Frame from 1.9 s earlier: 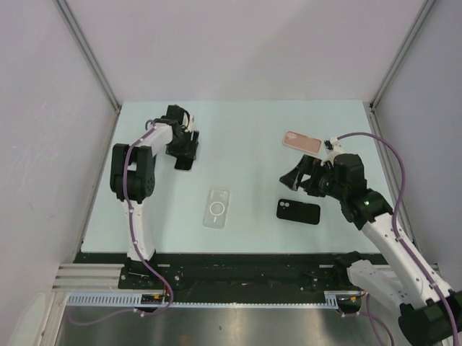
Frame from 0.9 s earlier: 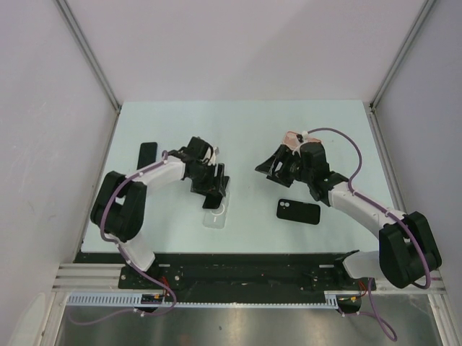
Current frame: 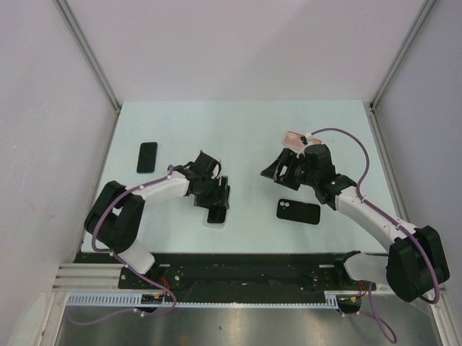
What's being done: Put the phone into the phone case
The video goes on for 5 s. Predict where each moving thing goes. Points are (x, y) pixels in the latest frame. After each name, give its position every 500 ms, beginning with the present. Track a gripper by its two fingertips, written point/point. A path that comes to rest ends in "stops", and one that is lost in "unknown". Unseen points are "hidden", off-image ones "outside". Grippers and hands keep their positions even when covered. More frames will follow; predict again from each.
black phone with silver edge: (219, 204) (219, 205) (219, 205) (229, 207) (234, 208) stops
clear phone case: (217, 208) (217, 208) (217, 208) (228, 210) (234, 211) stops
robot's left gripper: (211, 207)/(227, 207) (209, 201)/(231, 201) (199, 194)/(199, 194) (210, 209)/(210, 209) (219, 215)/(221, 215) (218, 208)/(219, 207) (222, 206)/(223, 206) (215, 202)/(221, 200) (226, 166)/(226, 166) (234, 185)/(234, 185) (233, 189)/(233, 189)
robot's right gripper: (262, 173)/(275, 179) (262, 173)/(276, 180) (250, 194)/(258, 196) (251, 205)/(257, 205) (255, 207)/(260, 207) (249, 202)/(252, 202) (244, 194)/(247, 194) (250, 192)/(254, 193) (257, 203)/(257, 203) (257, 228)/(257, 228) (249, 233)/(249, 233)

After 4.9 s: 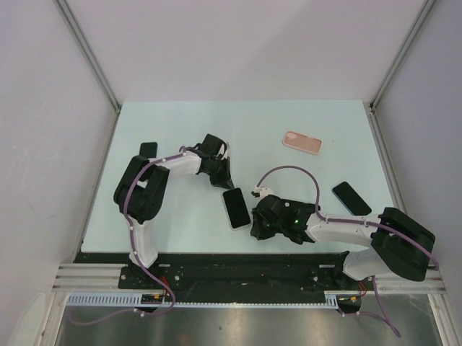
black phone with silver edge: (237, 208) (236, 210) (236, 210) (237, 210) (238, 211) (240, 213) (242, 216) (243, 217) (245, 209) (249, 204) (252, 203)
clear phone case: (237, 210) (236, 212) (236, 212) (237, 212) (238, 212) (240, 214) (242, 217) (243, 218) (245, 210) (249, 204) (252, 204)
robot's left gripper: (233, 188)/(233, 188) (233, 191)/(233, 191) (222, 186)/(230, 185) (213, 197)/(229, 194) (221, 203)/(229, 201) (227, 204)/(229, 204) (230, 208)/(232, 208) (230, 210)/(232, 209) (220, 200)/(228, 198) (227, 207)/(234, 206) (239, 209)/(245, 209)
robot's right gripper: (252, 233)/(252, 233) (246, 232)/(246, 232) (243, 233)/(245, 232) (251, 209)/(262, 209) (245, 212)/(256, 212) (237, 206)/(247, 209) (236, 208)/(243, 211) (241, 211)/(243, 212) (244, 203)/(246, 204) (249, 196)/(251, 197) (251, 196)/(253, 197)

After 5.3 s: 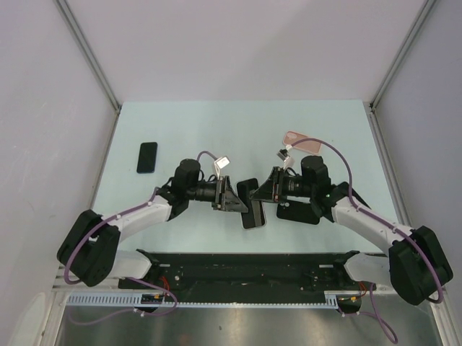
black phone with silver edge: (251, 203) (254, 205) (256, 205) (256, 208) (255, 203) (251, 195) (248, 194) (249, 193) (248, 193) (247, 201) (245, 208)
clear phone case: (251, 204) (254, 205) (256, 205) (256, 208) (255, 203) (251, 195) (248, 194) (249, 193) (248, 193) (247, 201) (245, 208)
robot's left gripper: (245, 210)/(248, 210) (249, 209)/(250, 209) (251, 209)/(252, 209) (251, 209)/(252, 208) (251, 203)/(250, 203) (248, 195)/(248, 195) (248, 196)/(249, 195) (249, 195)/(250, 194) (246, 197)/(247, 196) (244, 205)/(244, 205) (243, 214)/(243, 214)
robot's right gripper: (250, 196)/(252, 197) (253, 195)/(255, 196) (255, 195)/(257, 196) (257, 198)/(257, 198) (256, 203)/(259, 204) (259, 216)/(260, 217) (258, 214)/(258, 214) (259, 213)/(259, 213) (259, 214)/(259, 214) (258, 210)/(260, 210) (253, 193)/(255, 193)

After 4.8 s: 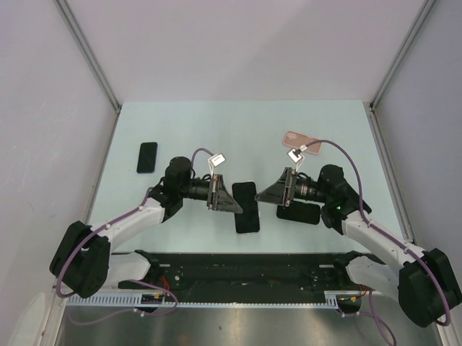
black phone with silver edge: (245, 208) (245, 208) (242, 202) (237, 188) (240, 183) stops
clear phone case: (245, 208) (245, 208) (242, 202) (237, 188) (240, 183) stops
robot's left gripper: (243, 210)/(243, 210) (243, 213)/(243, 213) (234, 202)/(238, 201) (198, 188)/(216, 187) (186, 190)/(207, 189) (187, 192)/(208, 191) (185, 191)/(206, 190) (182, 190)/(204, 189) (163, 185)/(182, 175) (131, 156)/(150, 145) (134, 172)/(154, 164)
robot's right gripper: (255, 197)/(257, 196) (250, 194)/(251, 194) (247, 189)/(247, 189) (242, 173)/(242, 174) (246, 172)/(246, 172) (247, 164)/(252, 168) (250, 171)/(250, 171) (239, 180)/(239, 180) (239, 177)/(240, 178) (219, 197)/(235, 190) (231, 199)/(248, 190)

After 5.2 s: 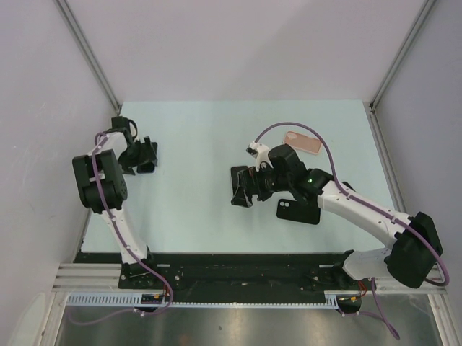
black phone with blue edge: (147, 157) (147, 157) (149, 157) (151, 157) (152, 156) (157, 156) (175, 173) (194, 197) (201, 203) stops
robot's left gripper: (135, 173)/(156, 165) (137, 173)/(157, 167) (141, 167)/(161, 164) (144, 167)/(165, 163) (142, 167)/(162, 162) (148, 165)/(165, 162) (166, 182)/(183, 180) (186, 206)/(203, 207) (190, 209)/(212, 210) (186, 192)/(209, 193) (185, 190)/(208, 191)
robot's right gripper: (232, 202)/(249, 192) (236, 203)/(253, 193) (247, 201)/(265, 192) (253, 206)/(271, 198) (256, 204)/(274, 196) (257, 200)/(276, 193) (268, 191)/(288, 188) (280, 184)/(302, 183) (287, 186)/(302, 184) (289, 193)/(296, 188) (288, 200)/(293, 193)

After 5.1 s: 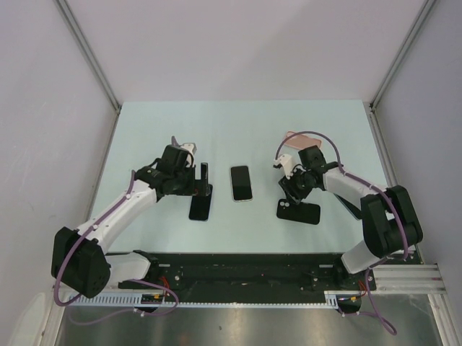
black phone with blue edge: (201, 203) (201, 203) (201, 203) (201, 203) (201, 203) (200, 202) (204, 203) (211, 206) (216, 209) (228, 202) (243, 192)
black phone case: (298, 211) (297, 211) (283, 207) (279, 209) stops
robot's left gripper: (185, 190)/(208, 191) (185, 190)/(208, 190) (186, 191)/(209, 191) (189, 200)/(211, 201) (188, 208)/(211, 211) (187, 210)/(208, 213) (190, 211)/(208, 214) (201, 217)/(217, 217) (209, 221)/(224, 219) stops
robot's right gripper: (288, 201)/(293, 193) (289, 199)/(290, 198) (286, 193)/(286, 193) (288, 200)/(288, 200) (288, 202)/(289, 203) (279, 193)/(297, 197) (271, 183)/(291, 189) (232, 193)/(243, 199) (221, 201)/(227, 206) (224, 205)/(225, 206) (230, 201)/(230, 201)

